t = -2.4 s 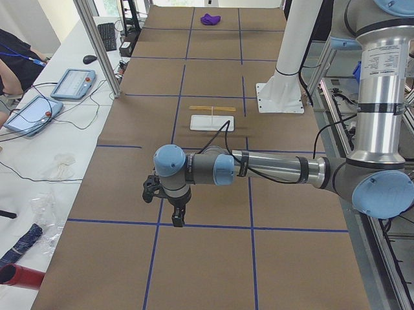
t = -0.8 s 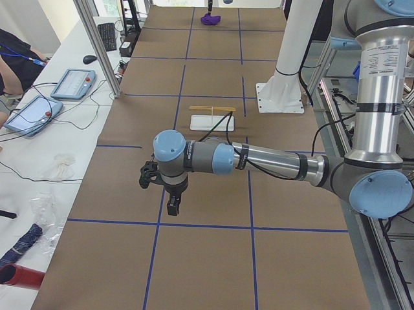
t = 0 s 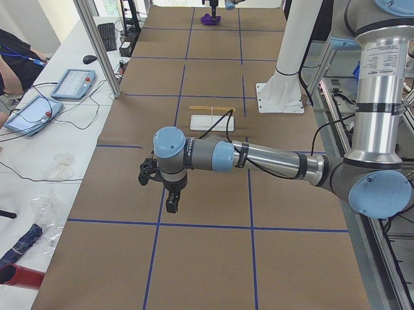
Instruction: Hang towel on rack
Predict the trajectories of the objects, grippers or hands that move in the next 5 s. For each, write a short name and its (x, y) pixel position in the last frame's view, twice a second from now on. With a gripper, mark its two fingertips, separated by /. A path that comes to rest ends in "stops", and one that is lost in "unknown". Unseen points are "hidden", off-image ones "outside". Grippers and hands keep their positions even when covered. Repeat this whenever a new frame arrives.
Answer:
purple towel: (210, 19) (207, 18) (205, 16) (199, 12) (185, 12) (183, 23) (184, 36) (188, 48) (197, 56) (202, 58) (204, 59)
robot's left gripper: (175, 209)/(181, 187) (174, 209)/(181, 187) (173, 208)/(180, 186) (169, 204)/(176, 183) (153, 196)/(166, 176) (148, 177)/(160, 159) (152, 147)/(159, 129) (164, 108)/(166, 90) (184, 80)/(183, 62) (188, 67)/(186, 50) (190, 65)/(189, 51)
robot's right gripper: (216, 27)/(216, 22) (216, 29)/(216, 24) (215, 27)/(215, 26) (206, 19)/(206, 18) (191, 15)/(191, 14) (182, 25)/(182, 25) (184, 36)/(184, 36) (194, 54)/(194, 55) (200, 58)/(200, 59) (203, 59)/(203, 60) (205, 59)/(205, 60)

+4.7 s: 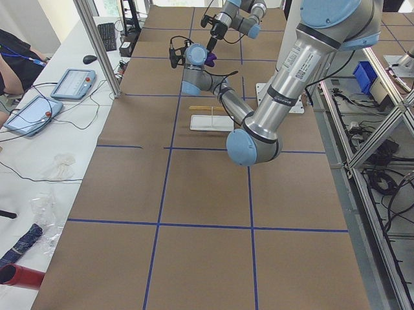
purple towel: (204, 59) (204, 59) (204, 60) (204, 62) (202, 71) (201, 81) (189, 72) (200, 74) (206, 81) (211, 90) (210, 101)
robot's left gripper: (189, 66)/(187, 50) (191, 64)/(190, 51) (193, 58)/(193, 55) (194, 56)/(194, 56) (194, 57)/(194, 56) (194, 53)/(194, 53) (187, 45)/(187, 44) (195, 52)/(195, 51) (201, 66)/(201, 65) (207, 74)/(207, 74) (202, 90)/(202, 90)
robot's right gripper: (205, 59)/(205, 60) (206, 59)/(205, 60) (206, 59)/(205, 60) (206, 59)/(206, 61) (212, 54)/(211, 59) (205, 42)/(205, 45) (195, 36)/(196, 34) (196, 34)/(196, 29) (199, 26)/(198, 21) stops

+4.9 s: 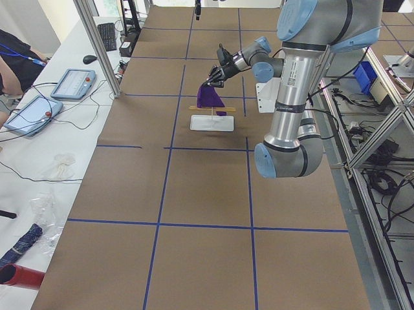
purple towel: (210, 99) (209, 104) (208, 108) (207, 111) (206, 114) stops
robot's left gripper: (204, 86)/(204, 85) (200, 100)/(200, 100) (199, 109)/(199, 108) (199, 115)/(197, 107) (201, 118)/(200, 108) (198, 117)/(201, 108) (174, 127)/(181, 116) (153, 167)/(163, 151) (155, 211)/(164, 190) (174, 228)/(180, 204) (176, 224)/(182, 201)
robot's right gripper: (200, 24)/(199, 18) (200, 23)/(199, 18) (199, 22)/(199, 17) (199, 20)/(198, 15) (199, 20)/(199, 15) (203, 17)/(202, 12) (207, 12)/(207, 7) stops

